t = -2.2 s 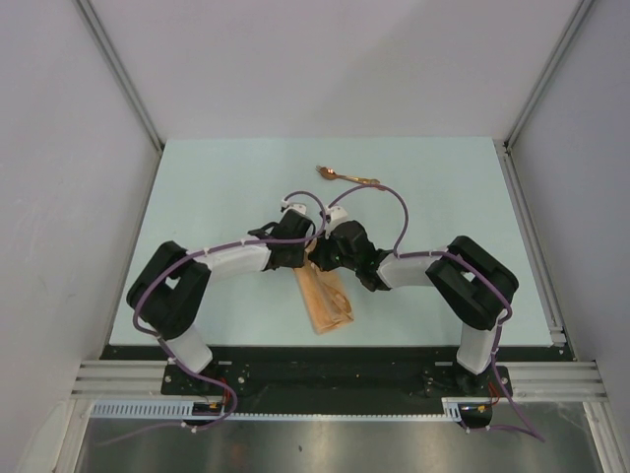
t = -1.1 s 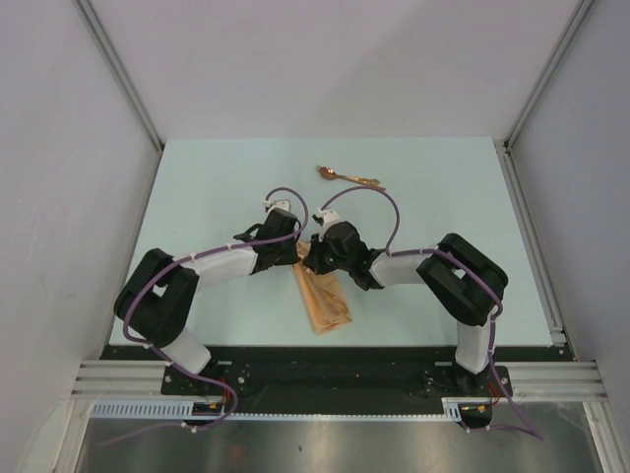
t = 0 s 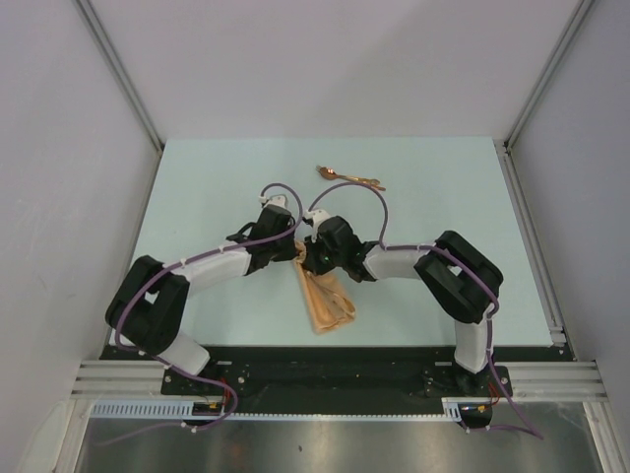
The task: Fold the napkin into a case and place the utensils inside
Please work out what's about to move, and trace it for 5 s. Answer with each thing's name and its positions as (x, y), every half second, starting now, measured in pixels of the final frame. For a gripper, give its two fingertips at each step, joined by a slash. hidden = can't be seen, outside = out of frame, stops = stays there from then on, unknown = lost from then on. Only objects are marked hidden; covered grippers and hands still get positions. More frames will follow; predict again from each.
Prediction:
orange cloth napkin: (322, 289) (316, 286) (313, 284) (312, 283) (309, 283) (309, 283) (309, 282) (309, 280) (310, 280) (314, 281) (316, 282)
robot's left gripper: (295, 250)/(295, 250) (293, 250)/(293, 250) (292, 251)/(292, 251) (292, 252)/(292, 252) (285, 249)/(290, 248) (280, 250)/(286, 249) (272, 246)/(276, 245) (276, 250)/(278, 250) (278, 249)/(283, 247) (287, 247)/(290, 247) (287, 243)/(287, 243)
robot's right gripper: (305, 266)/(305, 266) (297, 262)/(297, 262) (298, 257)/(298, 257) (298, 254)/(298, 254) (294, 256)/(294, 256) (293, 256)/(294, 256) (291, 255)/(297, 254) (291, 251)/(299, 249) (293, 246)/(293, 246) (299, 252)/(299, 252) (298, 254)/(298, 254)

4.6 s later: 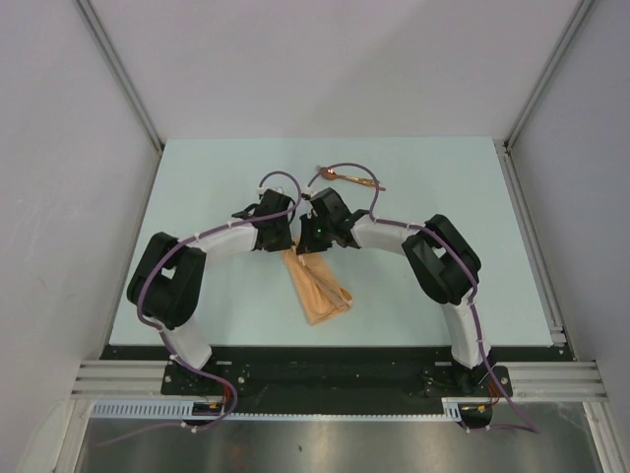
robot's right gripper: (299, 253)/(299, 253) (296, 255)/(296, 255) (291, 250)/(291, 250) (282, 251)/(282, 251) (280, 250)/(284, 251) (281, 258)/(289, 258) (291, 256)/(292, 256) (281, 259)/(281, 259) (281, 254)/(281, 254) (294, 259)/(294, 259) (279, 262)/(279, 262)

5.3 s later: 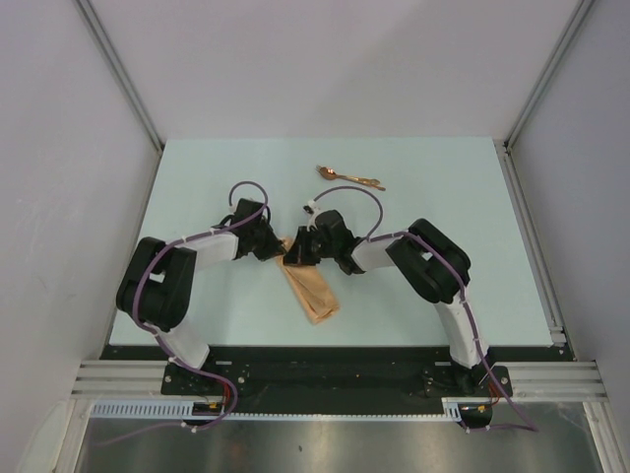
orange cloth napkin: (308, 281) (308, 280) (306, 281) (303, 282) (301, 282) (301, 282) (300, 282) (295, 282) (282, 286) (292, 282) (308, 283)
robot's left gripper: (285, 251)/(285, 251) (285, 250)/(285, 250) (287, 250)/(287, 250) (276, 248)/(289, 240) (236, 236)/(253, 226) (235, 250)/(252, 240) (232, 250)/(250, 241) (231, 250)/(249, 241) (232, 249)/(249, 240) (236, 250)/(253, 241) (255, 256)/(270, 248)
robot's right gripper: (282, 262)/(282, 262) (300, 265)/(300, 265) (293, 286)/(293, 286) (301, 283)/(301, 283) (297, 279)/(309, 272) (292, 304)/(311, 290) (294, 302)/(304, 293) (301, 296)/(301, 296) (276, 287)/(276, 287) (298, 288)/(298, 288) (322, 284)/(324, 287)

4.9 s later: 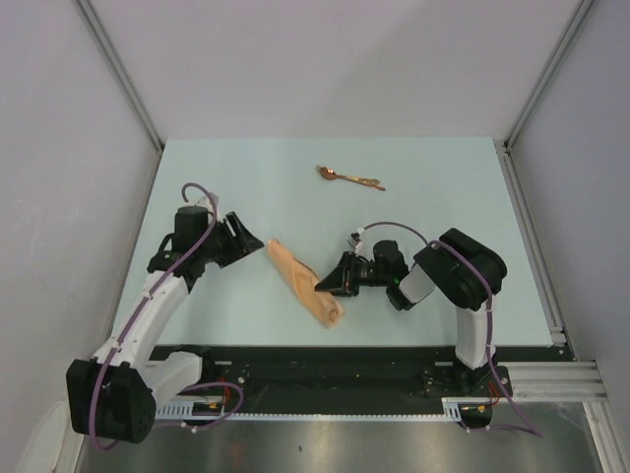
orange cloth napkin: (305, 283) (313, 283) (314, 283) (313, 280) (311, 277) (309, 274) (310, 269) (317, 258) (320, 235) stops
robot's left gripper: (247, 253)/(262, 244) (280, 264)/(292, 259) (287, 258)/(294, 255) (294, 252)/(302, 248) (290, 240)/(297, 237) (289, 243)/(298, 239) (272, 217)/(286, 212) (264, 234)/(279, 230) (273, 236)/(292, 230) (306, 184)/(320, 173) (320, 181)/(334, 170)
robot's right gripper: (315, 287)/(317, 289) (339, 271)/(347, 275) (320, 296)/(328, 293) (342, 303)/(348, 302) (337, 299)/(343, 297) (322, 320)/(326, 318) (324, 316)/(327, 315) (343, 280)/(346, 280) (360, 232)/(365, 231) (372, 210)/(397, 213) (372, 172)/(390, 177)

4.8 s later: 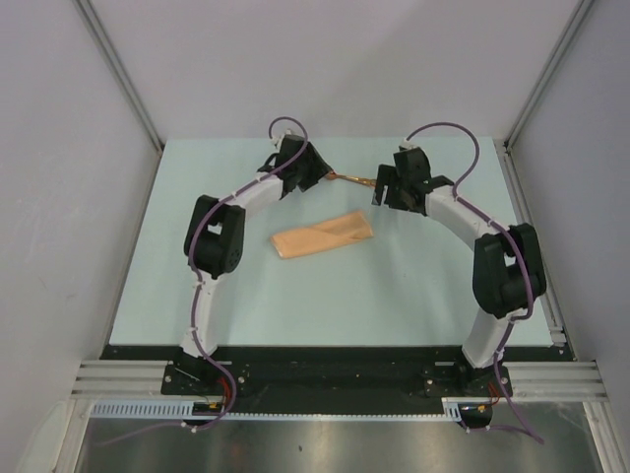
copper spoon: (348, 178) (348, 180) (348, 182) (341, 185) (338, 185) (338, 185) (337, 186) (343, 184) (350, 183) (353, 188) (357, 193)
robot's left gripper: (318, 180)/(331, 170) (317, 186)/(332, 174) (322, 190)/(335, 177) (325, 188)/(332, 178) (328, 188)/(334, 180) (304, 183)/(311, 172) (306, 178)/(313, 168) (304, 181)/(312, 170) (318, 189)/(329, 176) (353, 185)/(369, 178) (353, 213)/(365, 208)
robot's right gripper: (377, 201)/(402, 205) (365, 161)/(378, 166) (355, 172)/(362, 177) (347, 186)/(350, 189) (349, 182)/(356, 186) (330, 168)/(336, 167) (333, 189)/(339, 186) (335, 189)/(335, 189) (352, 172)/(352, 172) (370, 148)/(370, 148) (364, 187)/(364, 187)

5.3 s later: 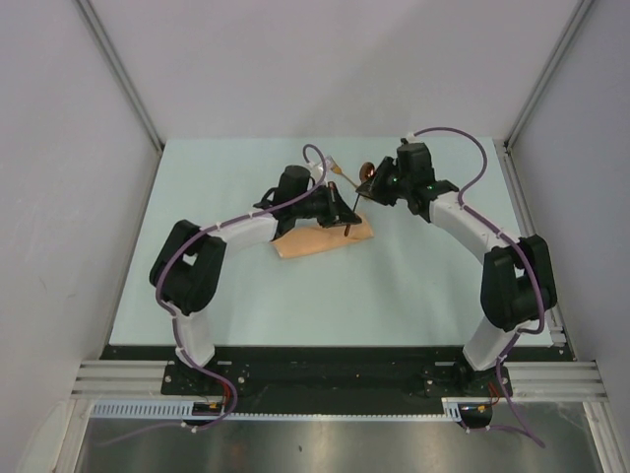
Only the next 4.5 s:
copper spoon: (359, 196) (345, 217) (337, 228) (350, 228) (361, 209) (352, 216) (337, 222) (325, 227) stops
robot's left gripper: (360, 220)/(360, 220) (333, 243)/(333, 243) (331, 253)/(331, 253) (295, 228)/(297, 228) (288, 236)/(288, 236) (286, 240)/(286, 240) (286, 243)/(286, 243) (287, 244)/(287, 244) (287, 240)/(287, 240) (289, 232)/(289, 232)
robot's right gripper: (358, 189)/(363, 193) (363, 192)/(373, 191) (356, 203)/(357, 202) (386, 215)/(386, 215) (392, 197)/(392, 197) (381, 202)/(381, 202) (367, 206)/(367, 206) (351, 213)/(351, 213) (347, 201)/(360, 203) (349, 179)/(366, 174)

